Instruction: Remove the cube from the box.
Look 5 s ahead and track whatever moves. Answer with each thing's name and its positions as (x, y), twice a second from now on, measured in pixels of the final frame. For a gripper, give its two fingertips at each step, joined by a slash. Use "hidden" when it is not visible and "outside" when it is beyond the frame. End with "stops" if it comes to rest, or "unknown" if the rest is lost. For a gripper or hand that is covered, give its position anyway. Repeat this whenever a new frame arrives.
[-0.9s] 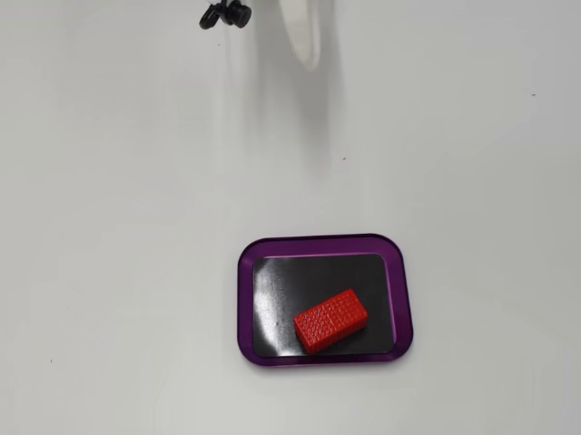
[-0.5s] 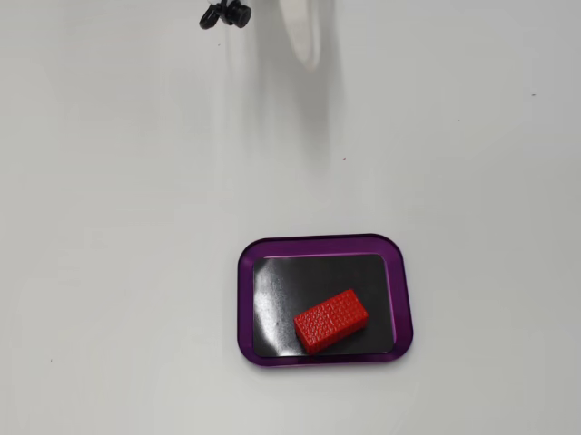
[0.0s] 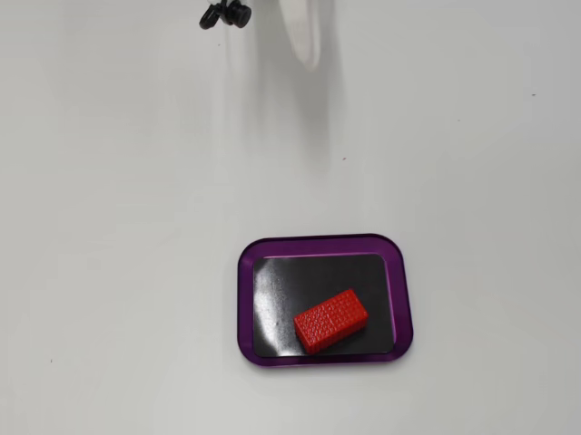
red block: (330, 322) (330, 322) (330, 322) (330, 322) (330, 322) (330, 322) (324, 304) (316, 239) (309, 175) (303, 158) (303, 163)
white robot gripper: (306, 63)/(312, 70) (248, 53)/(257, 57) (294, 197)/(295, 176) (340, 341)/(334, 295) (351, 345)/(341, 295) (345, 352)/(336, 302) (343, 328)/(337, 297) (338, 261)/(333, 236) (330, 194)/(326, 172) (321, 176)/(318, 155) (320, 119)/(320, 107)

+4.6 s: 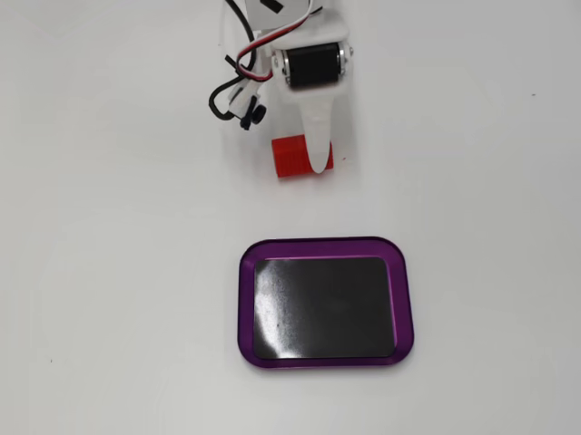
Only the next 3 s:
red block: (302, 155) (303, 165) (304, 176) stops
white robot gripper: (319, 172)/(316, 151) (321, 106)/(320, 96) (323, 40)/(325, 41) (312, 37)/(314, 57) (288, 50)/(295, 74) (275, 66)/(283, 76) (273, 70)/(281, 76)

